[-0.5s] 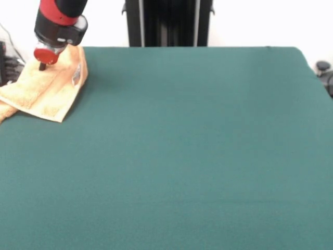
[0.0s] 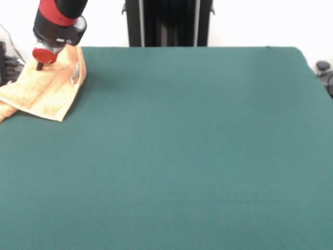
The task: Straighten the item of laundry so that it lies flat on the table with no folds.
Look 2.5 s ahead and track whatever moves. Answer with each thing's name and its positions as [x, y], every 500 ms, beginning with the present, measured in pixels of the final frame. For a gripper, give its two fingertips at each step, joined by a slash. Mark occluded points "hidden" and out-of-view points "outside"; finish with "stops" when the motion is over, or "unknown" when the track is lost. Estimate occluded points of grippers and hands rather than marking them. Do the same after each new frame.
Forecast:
orange towel: [45, 86] [42, 84] [40, 83] [37, 82] stops
gripper: [40, 68]/[41, 67] [36, 68]/[37, 65] [30, 67]/[32, 62] [27, 67]/[31, 60] [26, 66]/[31, 57] [29, 62]/[34, 52]

